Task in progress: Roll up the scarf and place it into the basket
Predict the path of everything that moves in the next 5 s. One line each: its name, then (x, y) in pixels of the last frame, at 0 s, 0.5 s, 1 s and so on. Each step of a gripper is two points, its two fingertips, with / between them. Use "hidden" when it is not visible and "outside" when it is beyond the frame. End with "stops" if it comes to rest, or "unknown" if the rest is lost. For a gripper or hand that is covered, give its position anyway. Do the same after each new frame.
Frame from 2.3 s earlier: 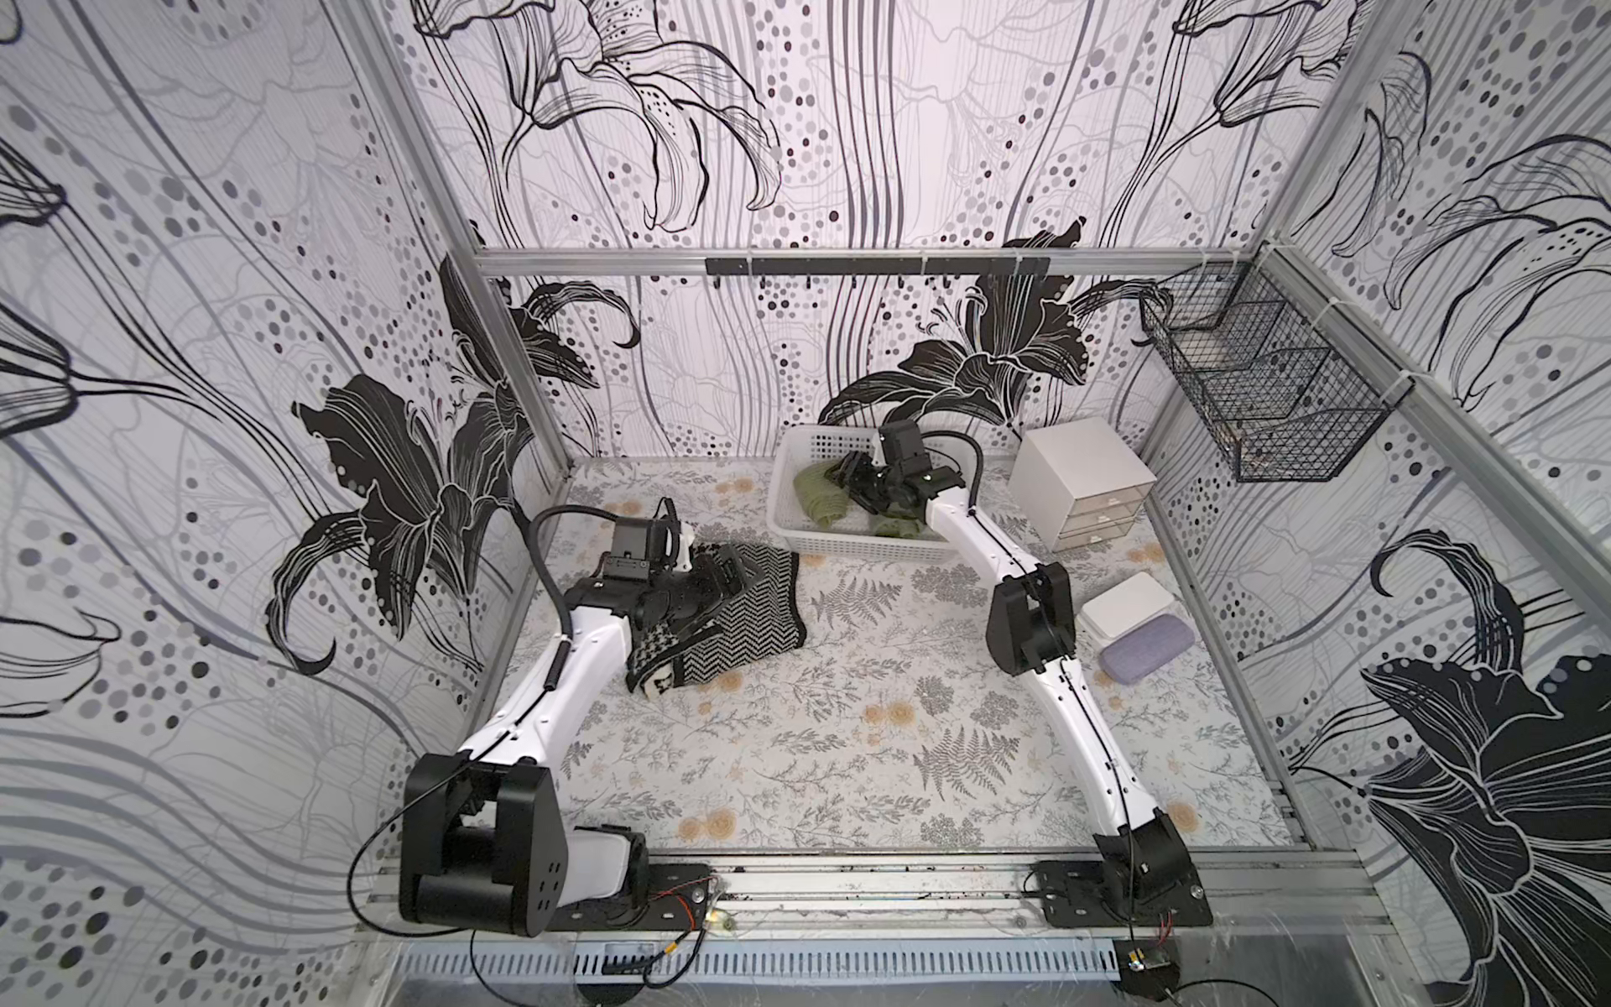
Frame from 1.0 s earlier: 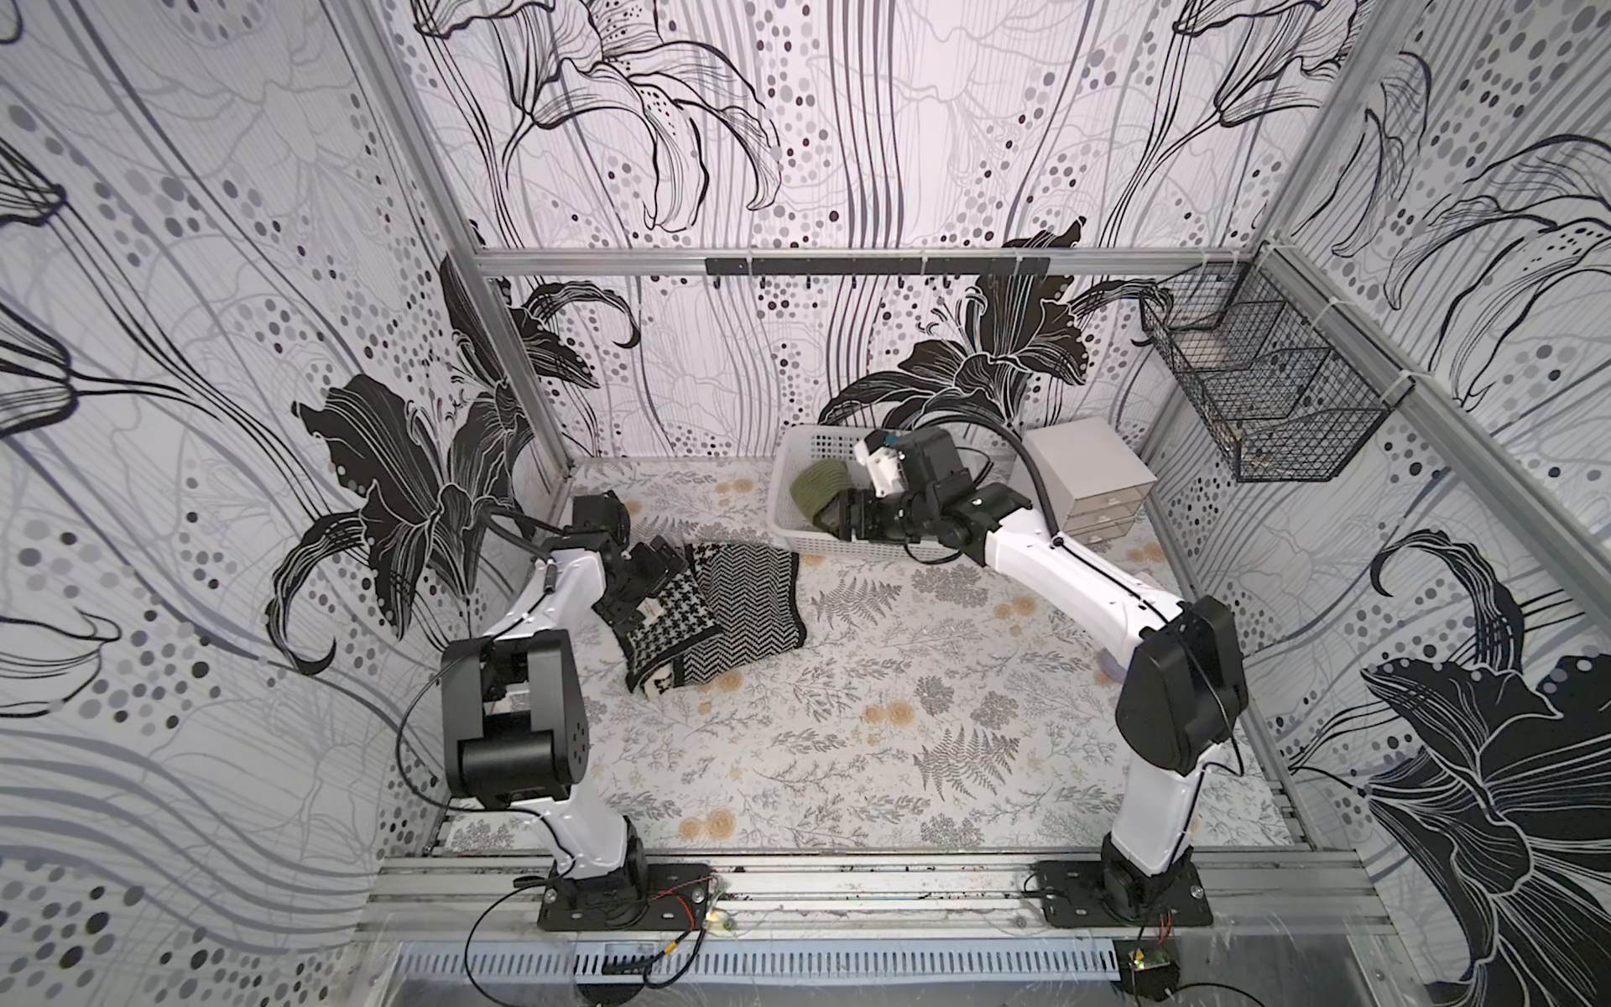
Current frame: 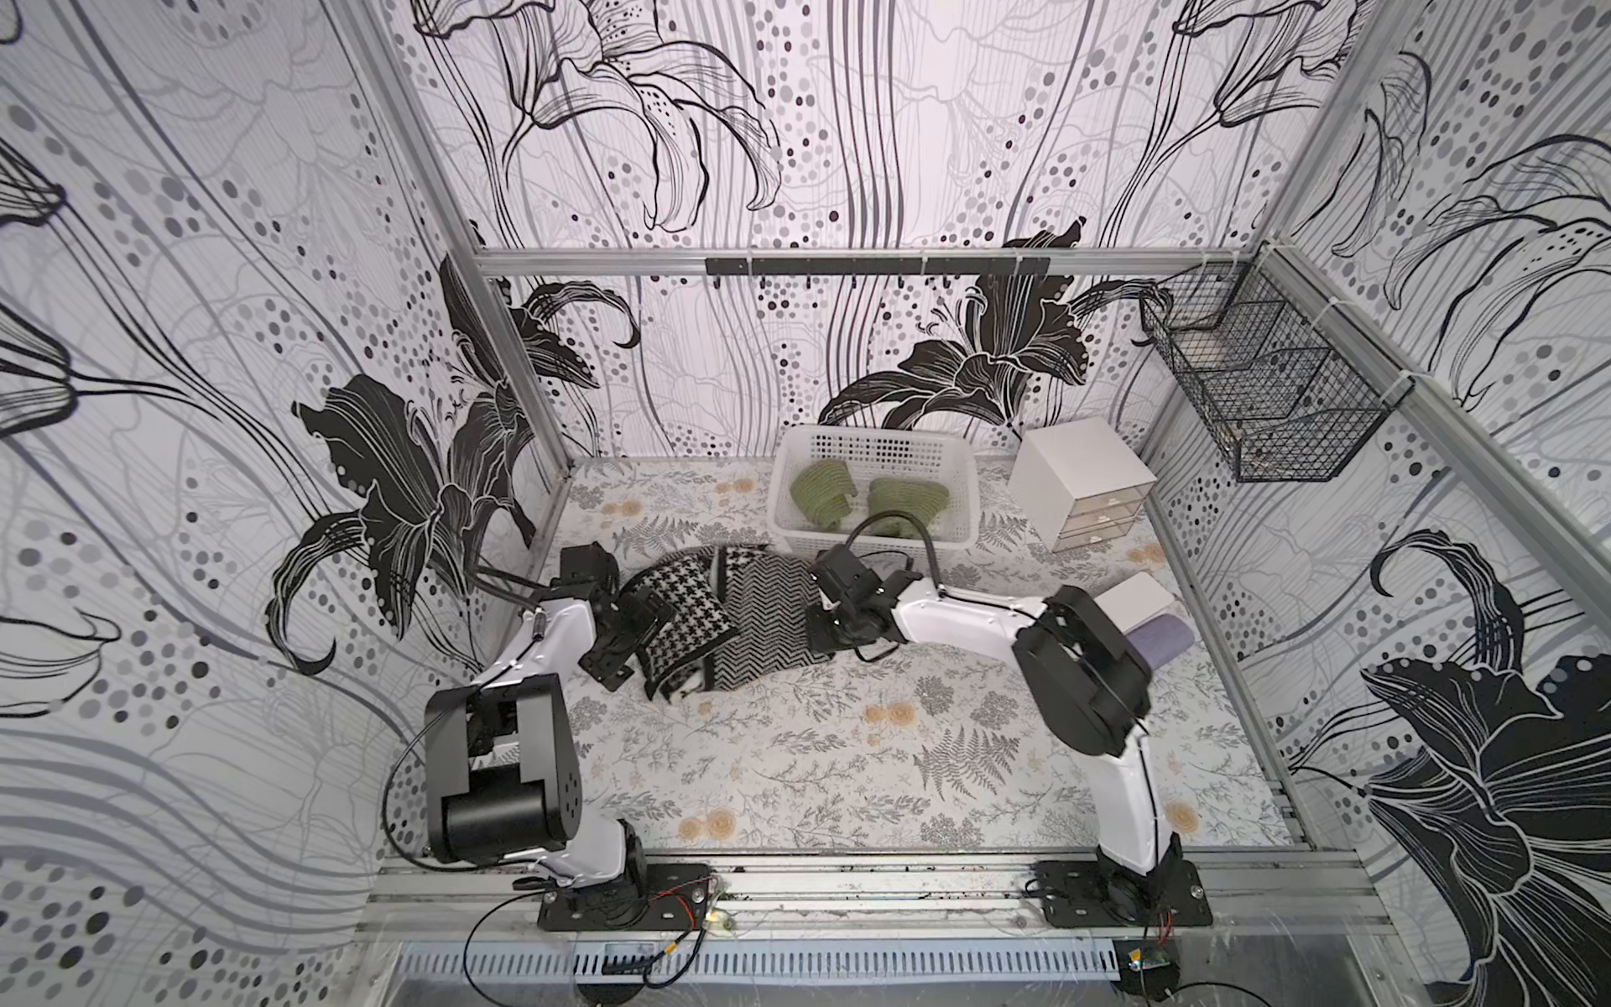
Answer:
black and white patterned scarf: (728, 617) (844, 653) (936, 682) (936, 682) (914, 683) (816, 685) (789, 674) (833, 662) stops
robot's left gripper: (634, 666)/(673, 618) (734, 641)/(784, 613) (801, 704)/(859, 695) (792, 699)/(852, 692) (803, 695)/(804, 695) (641, 631)/(642, 630) (710, 588)/(711, 588) (839, 579)/(839, 579) (840, 572)/(841, 572) stops
robot's right gripper: (820, 632)/(821, 632) (977, 645)/(1011, 647) (986, 642)/(1020, 645) (999, 650)/(1034, 653) (1000, 652)/(1035, 655) (962, 666)/(998, 666) (881, 653)/(914, 645) (823, 642)/(860, 621) (788, 666)/(830, 630) (788, 651)/(845, 618) (785, 632)/(846, 603)

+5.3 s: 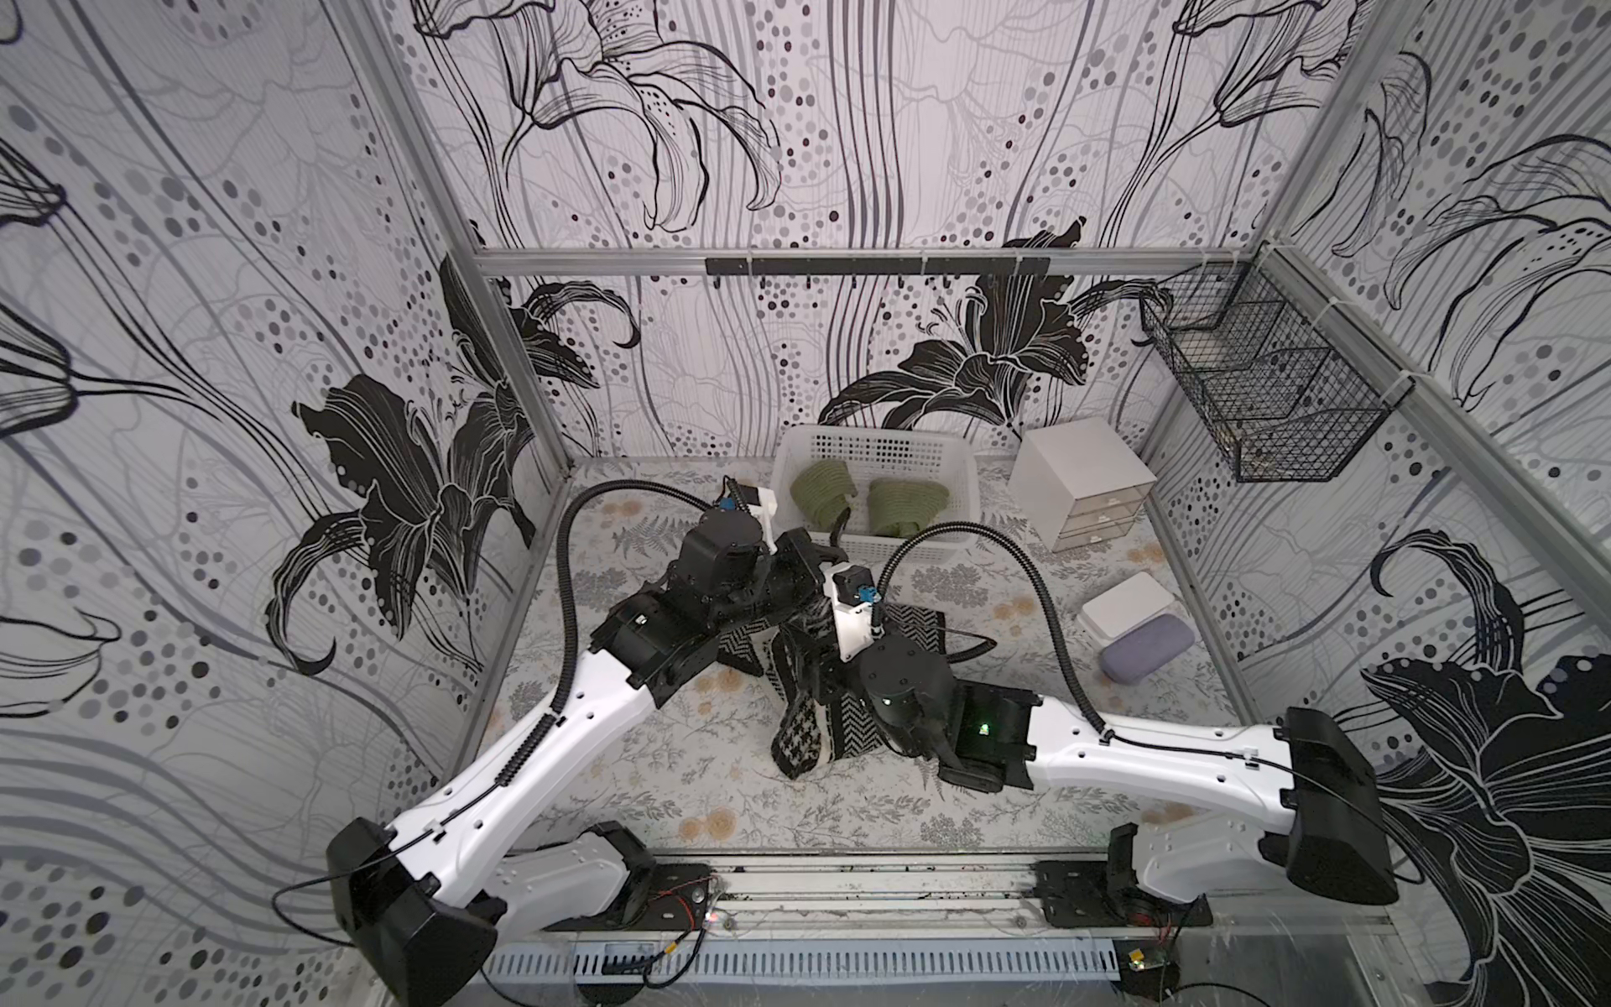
black and white patterned scarf: (831, 665) (831, 662) (906, 660) (899, 665) (881, 676) (881, 681) (953, 694) (871, 691) (838, 691) (868, 698) (919, 707)
robot's left gripper: (848, 559)/(848, 559) (790, 536)/(822, 507) (744, 610)/(785, 569) (774, 652)/(826, 627) (743, 643)/(802, 633) (779, 644)/(780, 644) (843, 635)/(843, 635) (691, 615)/(710, 577) (697, 627)/(737, 586) (704, 662)/(755, 631) (660, 691)/(716, 663)
robot's right gripper: (784, 622)/(831, 600) (886, 598)/(887, 597) (1133, 546)/(1135, 546) (1133, 552)/(1135, 552) (975, 645)/(976, 645) (899, 709)/(901, 709) (1018, 701)/(1019, 701) (1030, 599)/(1031, 599) (996, 591)/(997, 591) (867, 695)/(868, 694) (1009, 706)/(1011, 706)

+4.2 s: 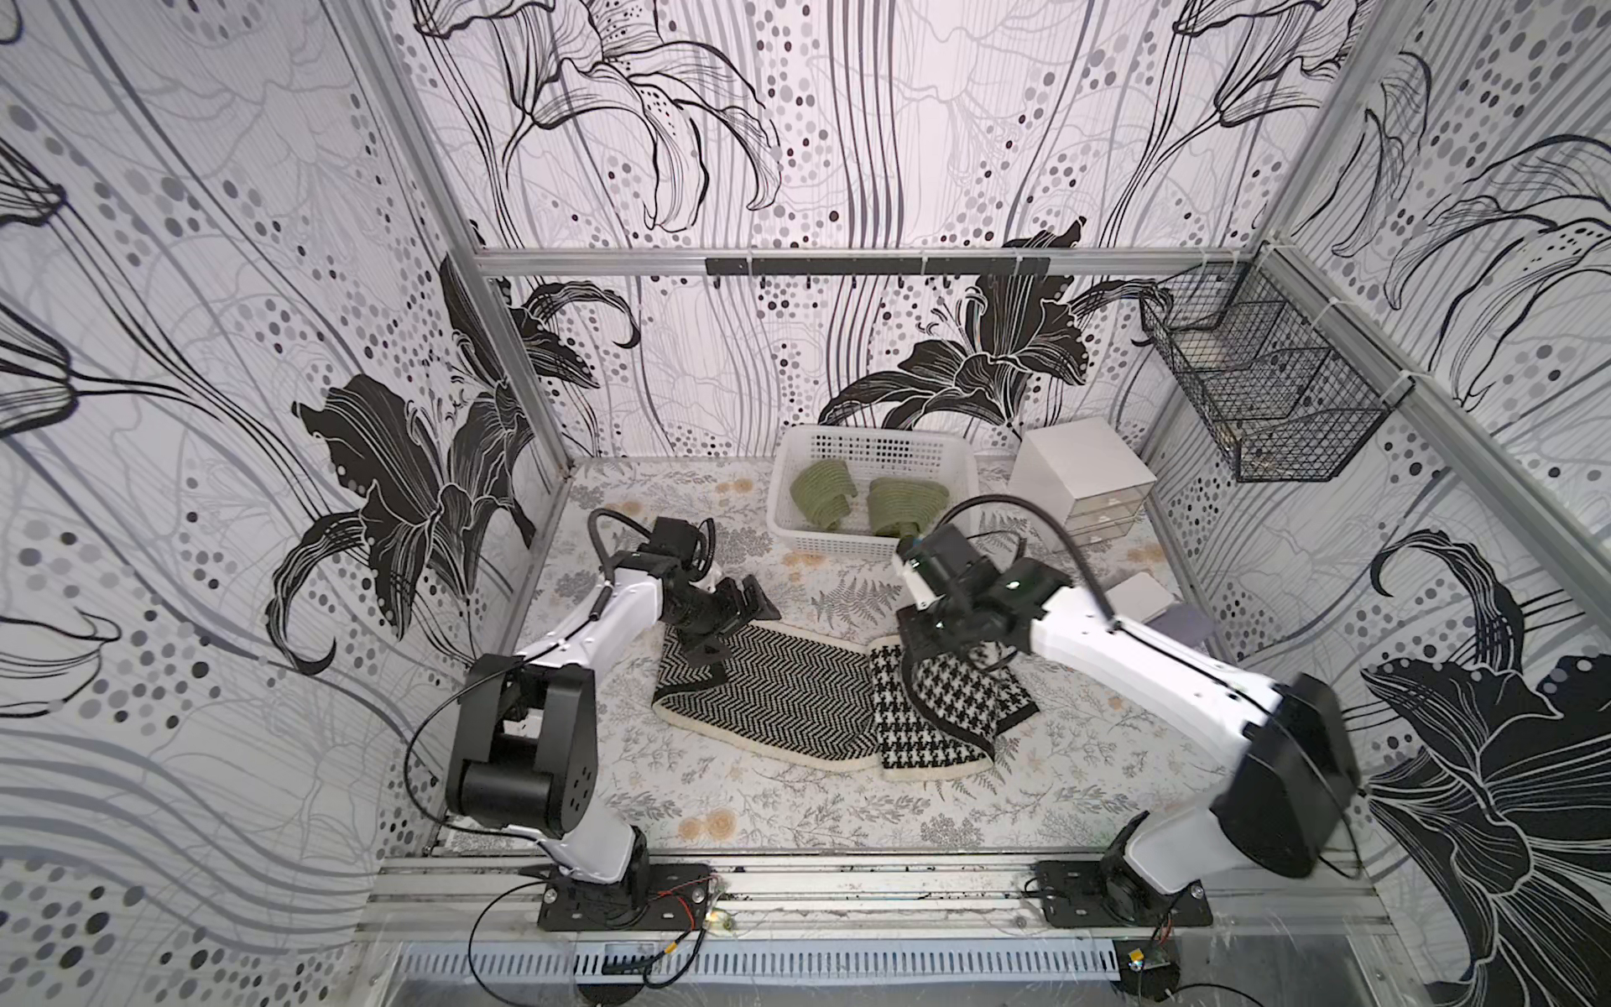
black and white patterned scarf: (838, 692) (889, 702) (920, 711) (922, 719) (924, 725) (924, 725) (922, 723) (920, 716) (917, 705) (905, 691) (891, 677)
robot's left gripper: (731, 650)/(777, 615) (684, 677)/(739, 649) (658, 678)/(715, 648) (607, 661)/(651, 613) (721, 673)/(774, 646) (802, 743)/(870, 754) (833, 759)/(844, 760) (856, 705)/(857, 705) (724, 635)/(725, 635) (828, 572)/(828, 572) (715, 605)/(715, 604)
robot's right gripper: (906, 637)/(907, 636) (896, 693)/(897, 693) (975, 665)/(977, 665) (756, 696)/(805, 669) (858, 632)/(919, 616) (998, 663)/(1048, 670) (1020, 673)/(1063, 681) (1020, 681)/(1063, 689) (1017, 681)/(1060, 689) (1015, 681)/(1057, 689) (1032, 665)/(1074, 676)

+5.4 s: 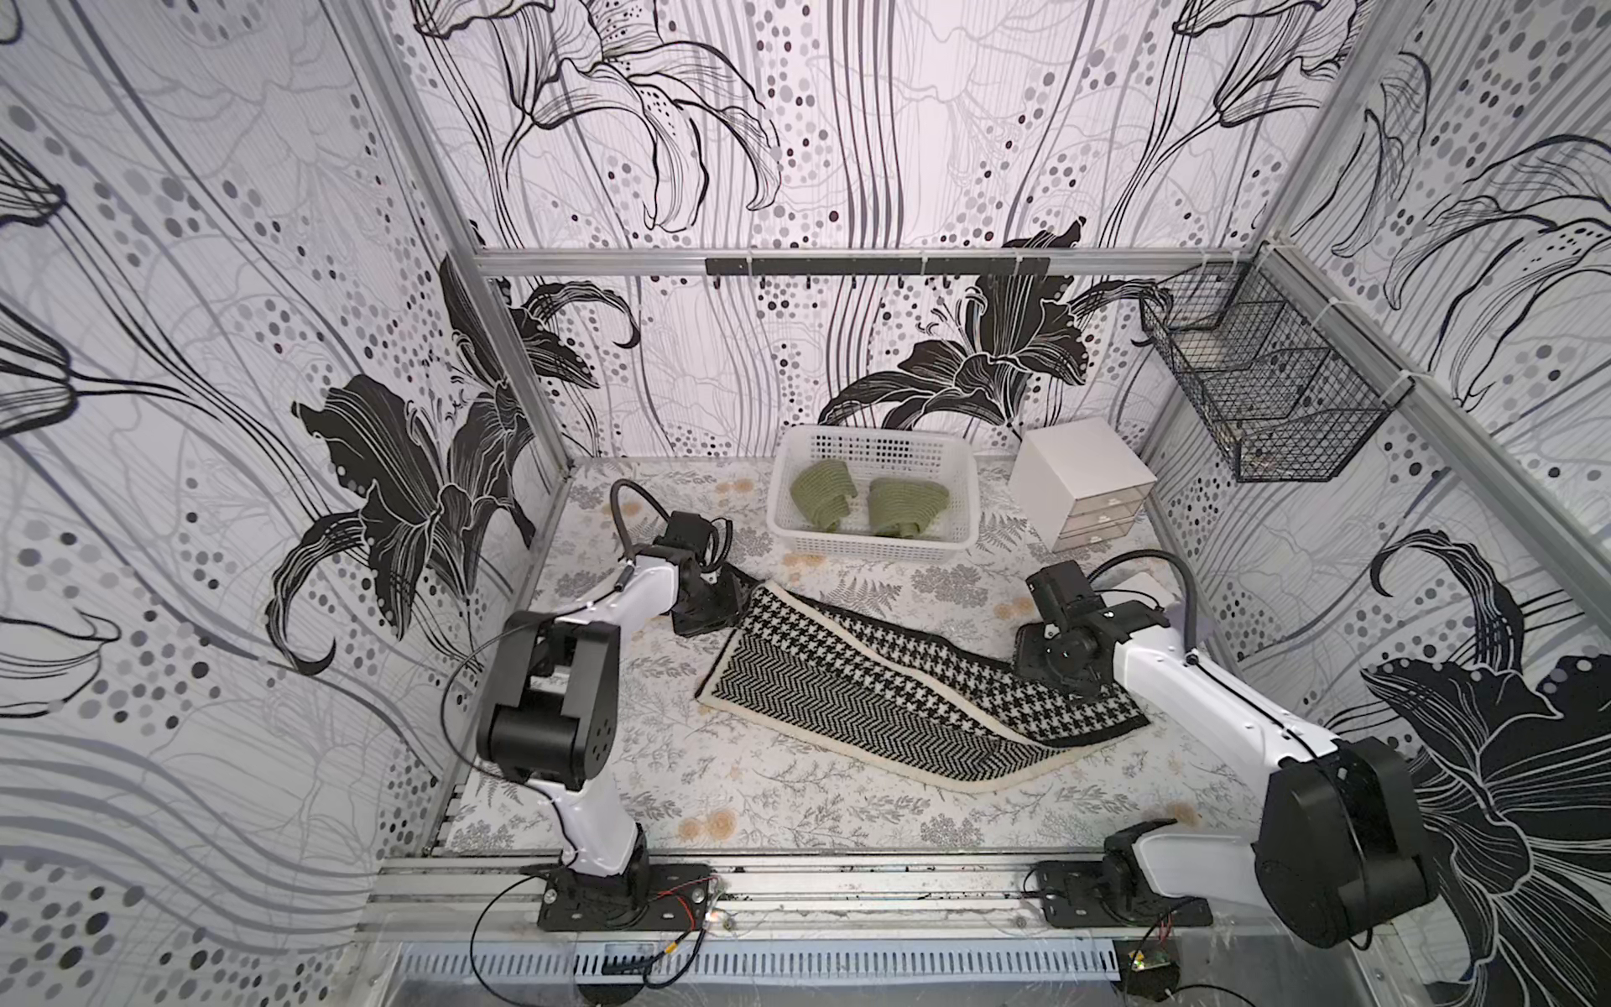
black and white patterned scarf: (901, 685) (901, 685) (877, 692) (870, 696) (882, 685) stops
robot's left gripper: (734, 618)/(735, 618) (723, 636)/(724, 636) (660, 646)/(661, 645) (680, 587)/(681, 587) (761, 583)/(762, 583) (791, 606)/(791, 607) (756, 631)/(757, 631) (753, 637)/(754, 637) (704, 623)/(705, 624) (723, 634)/(724, 633) (706, 660)/(707, 660)
robot's right gripper: (1020, 667)/(1061, 677) (1000, 669)/(1039, 678) (946, 716)/(979, 716) (1007, 694)/(1046, 702) (973, 622)/(1009, 628) (922, 598)/(955, 599) (864, 656)/(889, 651) (792, 635)/(814, 625) (795, 754)/(814, 736) (907, 680)/(938, 674) (944, 668)/(979, 666)

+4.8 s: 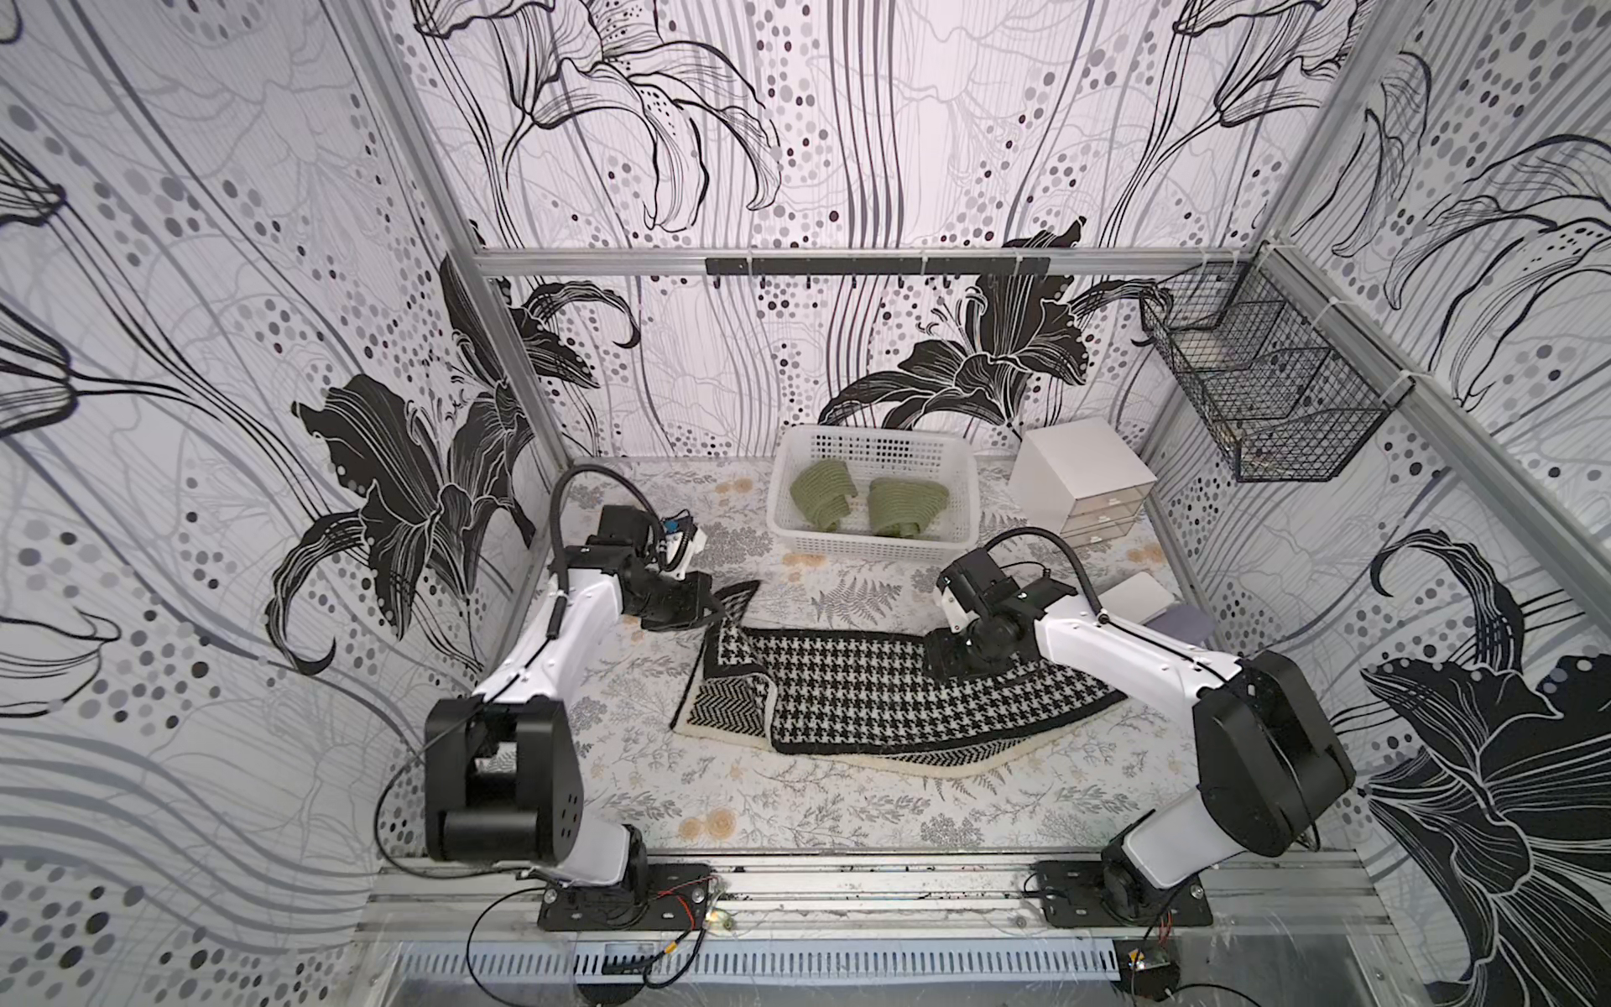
black and white patterned scarf: (889, 690) (892, 692) (894, 692) (904, 692) (906, 692) (835, 685) (785, 680) (807, 675) (845, 673) (793, 675) (868, 644)
robot's left gripper: (725, 614)/(726, 614) (707, 664)/(707, 664) (704, 628)/(705, 628) (626, 625)/(688, 605) (809, 668)/(861, 662) (676, 671)/(724, 635) (690, 634)/(740, 604) (690, 634)/(741, 605) (700, 637)/(750, 609) (635, 617)/(683, 577) (614, 586)/(661, 543)
robot's right gripper: (926, 669)/(960, 666) (962, 674)/(999, 673) (987, 665)/(1027, 669) (1069, 664)/(1111, 682) (1086, 664)/(1128, 684) (1074, 657)/(1125, 682) (943, 623)/(982, 627) (962, 642)/(963, 642) (1061, 669)/(1062, 669) (877, 572)/(878, 572) (1084, 616)/(1084, 616)

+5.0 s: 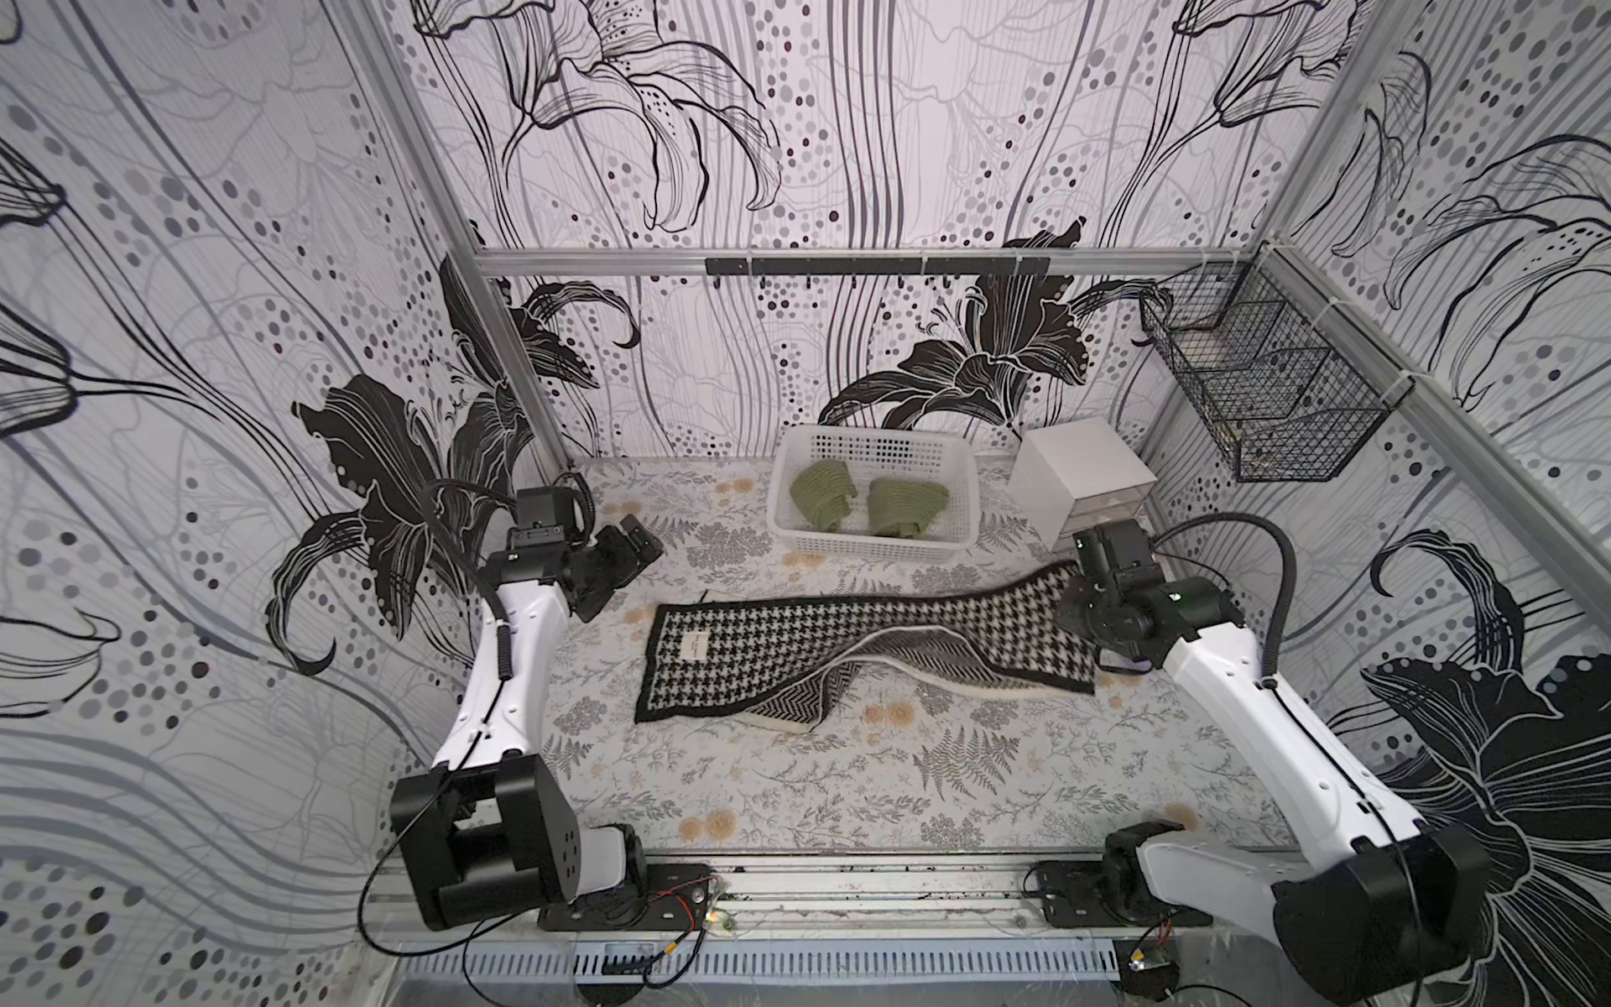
black and white patterned scarf: (868, 644) (919, 677) (908, 675) (897, 672) (886, 670) (914, 699) (934, 705) (936, 690) (938, 676) (916, 666) (878, 660)
robot's left gripper: (614, 586)/(661, 543) (702, 591)/(752, 562) (776, 662)/(828, 641) (586, 632)/(634, 583) (583, 570)/(636, 525) (718, 620)/(774, 598) (792, 673)/(847, 667) (845, 684)/(849, 684) (805, 605)/(806, 605) (745, 584)/(746, 584) (695, 619)/(695, 619)
robot's right gripper: (1083, 616)/(1084, 616) (1123, 686)/(1123, 686) (1086, 685)/(1087, 685) (847, 602)/(848, 602) (1028, 670)/(1029, 670) (1109, 642)/(1109, 642) (1124, 650)/(1125, 650) (1135, 656)/(1136, 656) (1150, 655)/(1151, 655) (1151, 663)/(1152, 663) (1147, 650)/(1147, 650)

